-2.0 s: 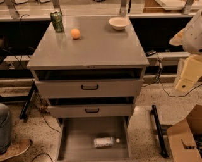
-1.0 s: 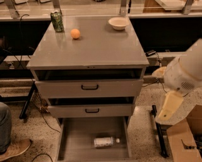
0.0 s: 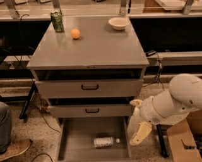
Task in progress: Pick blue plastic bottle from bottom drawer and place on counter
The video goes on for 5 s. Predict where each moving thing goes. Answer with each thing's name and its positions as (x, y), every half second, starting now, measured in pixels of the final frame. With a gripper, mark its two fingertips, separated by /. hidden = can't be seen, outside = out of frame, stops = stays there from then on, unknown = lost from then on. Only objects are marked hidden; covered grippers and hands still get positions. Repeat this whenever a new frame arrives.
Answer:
robot gripper with yellow fingers: (130, 103)/(132, 144) (133, 110)/(134, 148) (134, 116)/(133, 149) (129, 120)/(128, 151) (125, 122)/(125, 152) (120, 124)/(121, 152) (115, 126)/(116, 152) (109, 126)/(111, 151) (106, 127)/(108, 151) (105, 130)/(107, 150) (105, 136)/(106, 147)

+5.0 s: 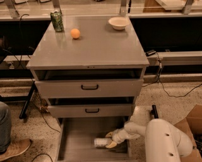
clear plastic bottle with blue-white label: (107, 142) (107, 144) (110, 143) (116, 134) (120, 130) (123, 127) (127, 121) (128, 118) (131, 106) (134, 94) (135, 86)
robot gripper with yellow fingers: (105, 136)/(106, 147) (106, 138)/(107, 148) (109, 137)/(110, 147) (115, 128)/(117, 139) (119, 123)/(122, 135) (123, 119)/(126, 133) (127, 113)/(131, 128) (127, 110)/(132, 125) (130, 98)/(134, 114) (133, 84)/(137, 101) (135, 76)/(138, 93)

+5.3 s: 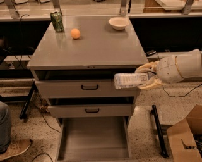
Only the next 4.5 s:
clear plastic bottle with blue-white label: (135, 80) (137, 61) (135, 49) (132, 43) (125, 45) (119, 48) (117, 49) (115, 48) stops
robot gripper with yellow fingers: (135, 71)/(138, 87) (138, 52)/(139, 68) (137, 41)/(137, 55) (133, 35)/(132, 48) (126, 37)/(125, 49) (119, 40)/(119, 51) (117, 41)/(116, 52) (118, 38)/(118, 52) (125, 28)/(125, 50) (132, 19)/(133, 48)

